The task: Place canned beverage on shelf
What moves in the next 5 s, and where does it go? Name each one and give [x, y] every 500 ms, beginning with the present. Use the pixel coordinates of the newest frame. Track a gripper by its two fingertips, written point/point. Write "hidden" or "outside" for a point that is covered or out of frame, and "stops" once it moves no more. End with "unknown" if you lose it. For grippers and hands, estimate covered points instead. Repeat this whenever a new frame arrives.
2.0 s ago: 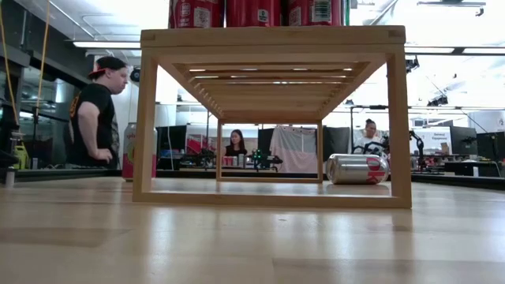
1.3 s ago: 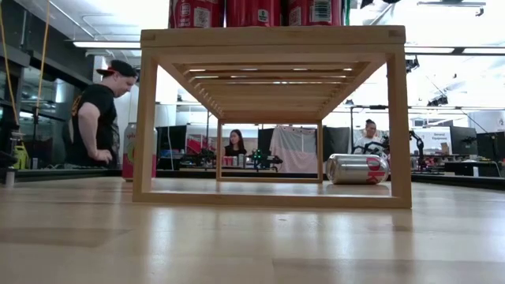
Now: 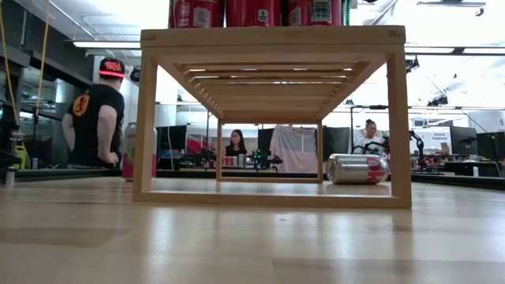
robot's left gripper: outside outside outside [191, 13]/outside [189, 9]/outside [188, 10]/outside [189, 10]/outside [195, 12]/outside outside outside outside
robot's right gripper: outside outside outside/[293, 2] [295, 16]/[296, 35] [291, 43]/[293, 59] [290, 40]/[292, 59] [287, 13]/[290, 36] [327, 5]/[331, 27] [320, 1]/[321, 9] outside outside

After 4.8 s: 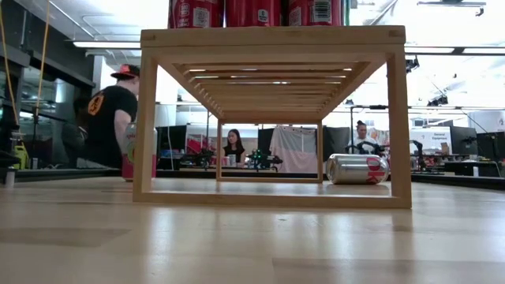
robot's right gripper: outside outside outside outside outside [317, 29]/[317, 29] [324, 69]/[324, 69] [304, 74]/[304, 74] [300, 58]/[300, 58] [319, 62]/[319, 62] [299, 61]/[299, 61]

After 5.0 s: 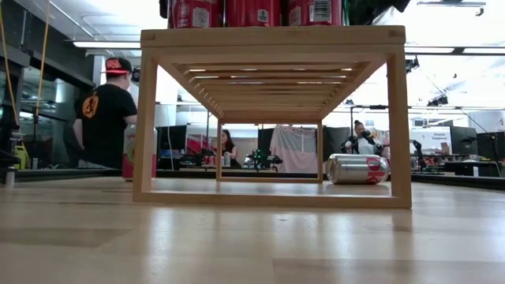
robot's right gripper: [299, 61]/[299, 61] [282, 47]/[282, 47] [269, 42]/[269, 42] [264, 37]/[264, 37] [261, 35]/[261, 35] [255, 25]/[255, 25] [240, 49]/[240, 49] [237, 45]/[237, 45] [242, 46]/[242, 46] [268, 37]/[268, 37] [293, 40]/[293, 40]

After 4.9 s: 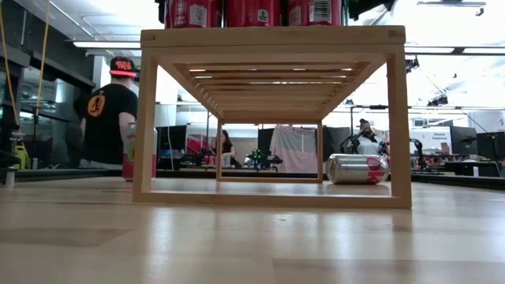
silver Diet Coke can: [357, 169] [357, 169] [357, 169] [357, 169] [357, 169] [358, 169] [367, 139] [364, 78] hidden hidden hidden
robot's left gripper: outside outside outside [207, 0]/[207, 0] [207, 1]/[207, 1] [207, 0]/[207, 0] outside outside outside [257, 7]/outside [262, 6]/outside
robot's right gripper: [287, 39]/[287, 39] [333, 72]/[339, 78] [364, 113]/[368, 118] [373, 152]/[373, 154] [372, 170]/[365, 166] [378, 180]/[373, 174] [384, 154]/[383, 150] [374, 98]/[382, 99] [316, 53]/[323, 61] [285, 46]/[291, 54] [277, 41]/[282, 49]

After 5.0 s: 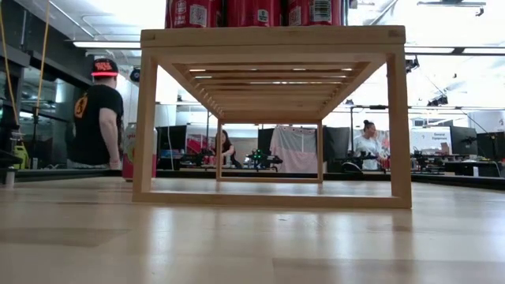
robot's left gripper: [262, 6]/outside [270, 4]/outside [270, 2]/outside [265, 7]/outside outside outside outside outside outside outside outside
robot's right gripper: [277, 41]/[282, 49] [273, 39]/[277, 48] [271, 38]/[275, 47] [270, 38]/[276, 49] [281, 37]/[288, 46] outside/[270, 13] outside outside outside outside [298, 14]/[301, 29]

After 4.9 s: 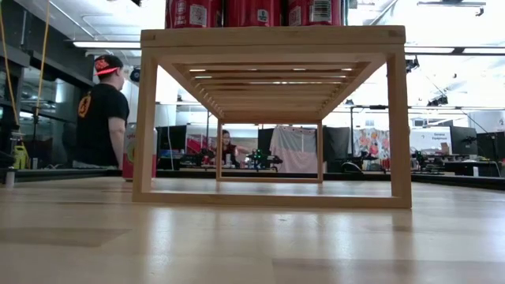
robot's left gripper: outside outside outside outside outside [188, 14]/[197, 4] [193, 19]/[193, 19] [189, 9]/[189, 9] stops
robot's right gripper: [294, 3]/[298, 17] [295, 18]/[297, 38] [308, 52]/[313, 67] [305, 46]/[311, 67] [296, 14]/[300, 42] [330, 36]/[338, 48] [356, 70]/[356, 71] [337, 71]/[337, 71] [318, 70]/[318, 70] [305, 57]/[305, 57] [323, 70]/[323, 70]

